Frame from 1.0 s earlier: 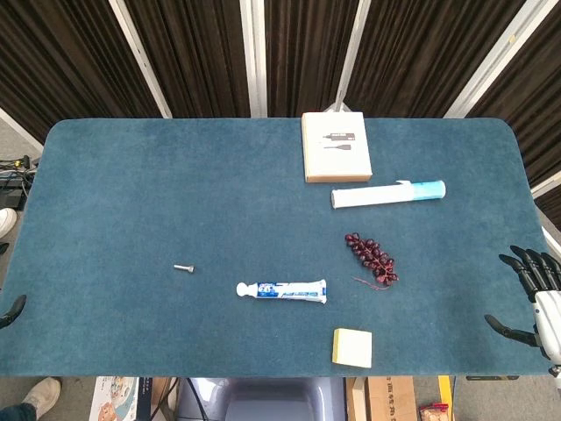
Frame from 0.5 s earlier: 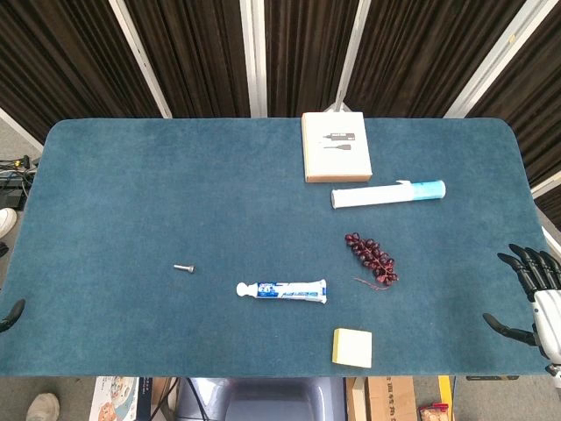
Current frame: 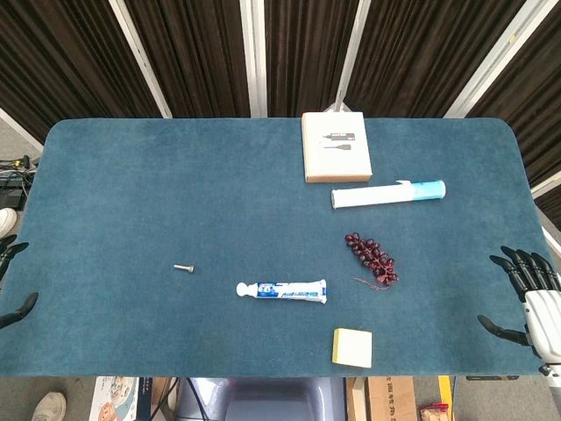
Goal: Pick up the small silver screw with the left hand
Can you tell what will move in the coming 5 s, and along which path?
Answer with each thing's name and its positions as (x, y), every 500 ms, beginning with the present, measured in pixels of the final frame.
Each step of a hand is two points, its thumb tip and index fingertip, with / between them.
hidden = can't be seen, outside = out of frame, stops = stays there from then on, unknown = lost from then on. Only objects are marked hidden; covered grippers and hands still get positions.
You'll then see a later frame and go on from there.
left robot hand: (36, 293)/(28, 244) (58, 275)/(62, 236) (83, 268)/(92, 234) (131, 266)/(138, 242) (151, 267)/(158, 244) (161, 274)/(168, 253) (171, 275)/(177, 259) (176, 273)/(181, 261) stops

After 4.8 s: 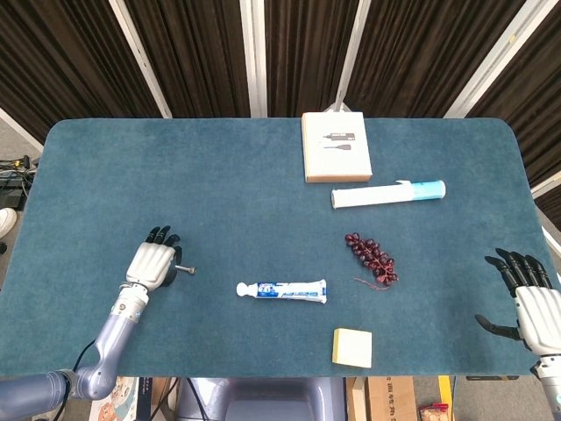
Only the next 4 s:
small silver screw: (185, 269) (185, 269) (185, 269) (181, 265) (172, 256) (165, 259) (166, 260) hidden (166, 260)
left robot hand: (175, 270)/(178, 264) (177, 270)/(179, 264) (178, 270)/(180, 265) (174, 265)/(176, 260) (167, 258)/(169, 253) (162, 259)/(164, 253) (163, 260)/(166, 254) (171, 262)/(178, 232) (116, 268)/(119, 209)

